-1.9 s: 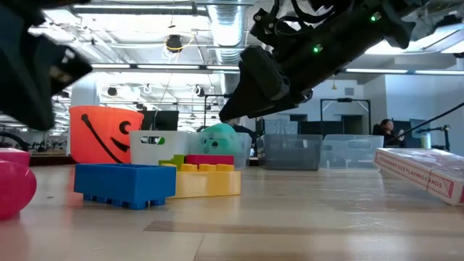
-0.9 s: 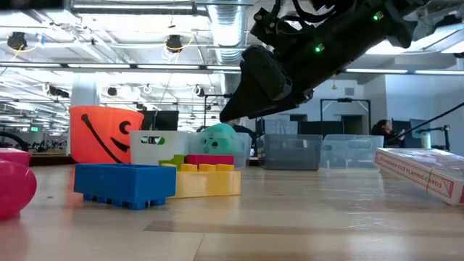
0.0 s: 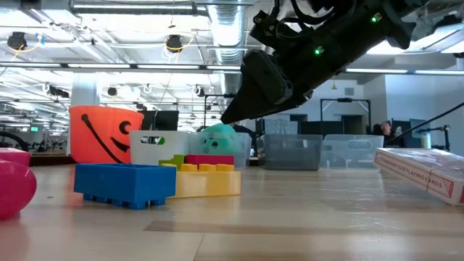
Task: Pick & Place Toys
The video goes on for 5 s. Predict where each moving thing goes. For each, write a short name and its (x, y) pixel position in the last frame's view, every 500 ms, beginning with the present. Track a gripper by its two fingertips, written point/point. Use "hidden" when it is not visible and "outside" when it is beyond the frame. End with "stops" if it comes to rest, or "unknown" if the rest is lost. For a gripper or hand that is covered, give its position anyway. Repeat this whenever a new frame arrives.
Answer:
pink plastic toy: (4, 184) (4, 184) (4, 184) (25, 184) (30, 182) (34, 179) (29, 178) (32, 175) (97, 84) (135, 66) (163, 82)
robot's left gripper: outside outside outside outside outside (39, 131)/(49, 113) (19, 177)/(25, 175) (13, 194)/(4, 201) (97, 90)/(98, 91) (155, 48)/(164, 52) (163, 74)/(173, 78)
robot's right gripper: (225, 121)/(248, 118) (227, 123)/(250, 118) (228, 123)/(251, 117) (229, 125)/(252, 118) (229, 125)/(252, 118) (229, 126)/(252, 119) (230, 127)/(253, 120) (230, 127)/(253, 120) (220, 112)/(246, 111) (196, 58)/(224, 67) (211, 7)/(236, 35)

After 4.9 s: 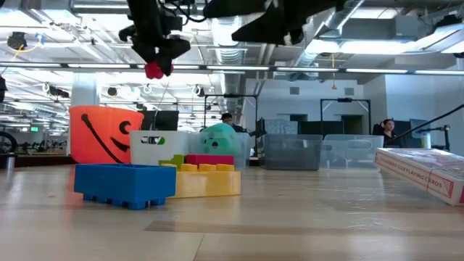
pink plastic toy: (157, 70) (184, 131) (166, 144) (164, 145) (164, 145) (164, 145) hidden hidden hidden (164, 145) (164, 145)
lime green block: (171, 167) (171, 167) (171, 167) (171, 167) (171, 167) (171, 167) (171, 167) (171, 167) (170, 165) (197, 86) (197, 38)
robot's left gripper: (158, 70)/(167, 74) (168, 79)/(181, 82) (233, 52)/(237, 32) (208, 10)/outside (190, 105)/(170, 106) (186, 131)/(166, 127) (183, 155)/(158, 156) (197, 176)/(174, 180) (195, 173)/(185, 174) (217, 89)/(214, 84) (184, 36)/(173, 17)
robot's right gripper: (205, 17)/(231, 40) outside/(254, 22) outside outside outside/(329, 34) (288, 17)/(310, 49) (270, 38)/(296, 59) (265, 47)/(292, 65) (266, 47)/(293, 65) (269, 42)/(294, 62) (251, 42)/(265, 48)

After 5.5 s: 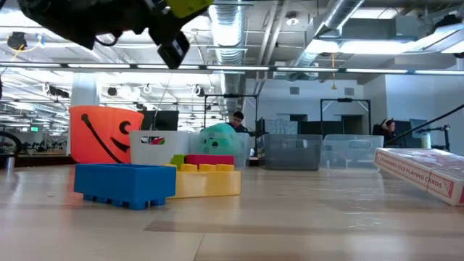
lime green block: (188, 3) (212, 7) (236, 11) (259, 34) (282, 85) (292, 126) (286, 151) (283, 161) stops
robot's left gripper: (205, 4)/outside (248, 21)/(243, 0) (253, 19)/outside (231, 14)/outside (197, 18)/outside (187, 47)/(182, 21) (185, 61)/(179, 37) (183, 139)/(186, 146) (183, 158)/(193, 168) (193, 166)/(201, 170) (194, 169)/(205, 166)
robot's right gripper: outside outside (233, 3)/(235, 4) (259, 14)/(263, 11) (259, 71)/(264, 69) (283, 125)/(292, 121) (264, 118)/(278, 107) (266, 68)/(281, 68) (267, 71)/(283, 71) stops

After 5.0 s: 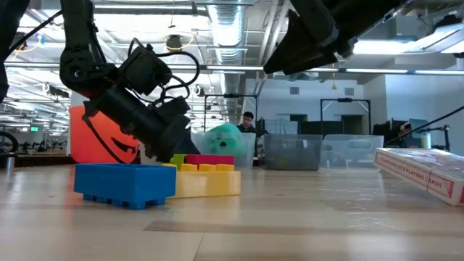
dark green block: hidden hidden hidden hidden hidden hidden (225, 16) hidden hidden hidden (283, 47)
robot's left gripper: (194, 169)/(205, 166) (201, 149)/(217, 151) (198, 149)/(218, 148) (207, 167)/(229, 168) (216, 169)/(225, 172) (222, 62)/(225, 51) (232, 9)/outside outside outside (266, 11)/outside (219, 38)/(228, 11)
robot's right gripper: (267, 71)/(284, 73) (266, 71)/(284, 74) (265, 71)/(284, 74) (265, 71)/(283, 75) (266, 71)/(284, 74) (269, 43)/(280, 45) outside outside outside outside (286, 52)/(293, 50)

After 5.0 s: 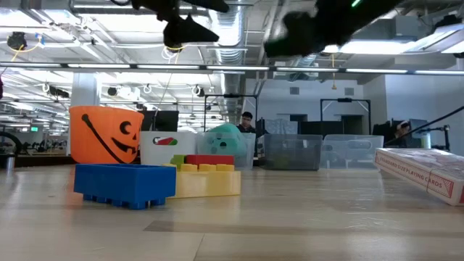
dark green block: (283, 47) (296, 118) (299, 151) (297, 158) stops
blue block: (125, 185) (125, 185) (125, 185) (125, 185) (125, 185) (125, 185) (125, 185) (119, 185) (104, 187) (97, 187) (93, 185)
yellow block: (200, 181) (200, 181) (200, 181) (200, 181) (200, 181) (202, 182) (208, 183) (206, 185) (189, 188) (185, 188) (184, 188)
robot's left gripper: (219, 38)/(228, 11) (203, 53)/(210, 38) (193, 71)/(200, 58) (185, 72)/(171, 42) (160, 80)/(105, 57) (165, 140)/(109, 140) (175, 170)/(105, 180) (142, 184)/(30, 206) (129, 184)/outside (130, 152)/outside (105, 158)/outside
robot's right gripper: (286, 52)/(293, 50) (290, 118)/(297, 115) (279, 122)/(293, 113) (277, 55)/(292, 65) (284, 20)/(301, 39) (286, 28)/(303, 44) (287, 36)/(303, 50) (287, 38)/(304, 52) (288, 38)/(304, 52) (287, 46)/(304, 55) (279, 55)/(297, 61)

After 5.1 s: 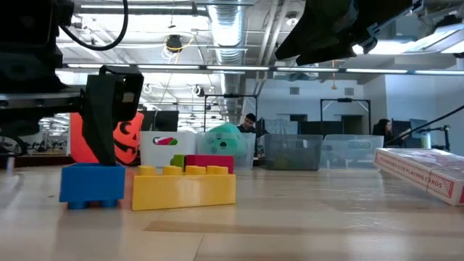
blue block: (92, 185) (121, 181) (118, 175) (148, 138) (187, 94) (225, 64) (256, 109) (281, 150) (281, 154) stops
yellow block: (184, 188) (197, 187) (201, 187) stops
red block: (210, 164) (210, 164) (210, 164) (213, 164) (218, 164) (222, 165) stops
small lime green block: (178, 164) (178, 164) (178, 164) (184, 164) (191, 164) (197, 165) stops
robot's left gripper: (106, 165)/outside (153, 140)/(73, 156) (145, 170)/(68, 193) (145, 177)/(85, 192) (203, 84)/(201, 87) (227, 64)/(230, 62) (280, 78)/(284, 76) (276, 82)/(287, 76) outside outside (230, 32)/(217, 13)
robot's right gripper: (278, 56)/(297, 63) (279, 57)/(297, 63) (279, 57)/(297, 63) (279, 57)/(297, 63) (263, 40)/(282, 44) (253, 19)/(271, 22) (246, 7)/(263, 13) outside/(268, 7) outside/(266, 10) outside/(268, 13) outside/(268, 13)

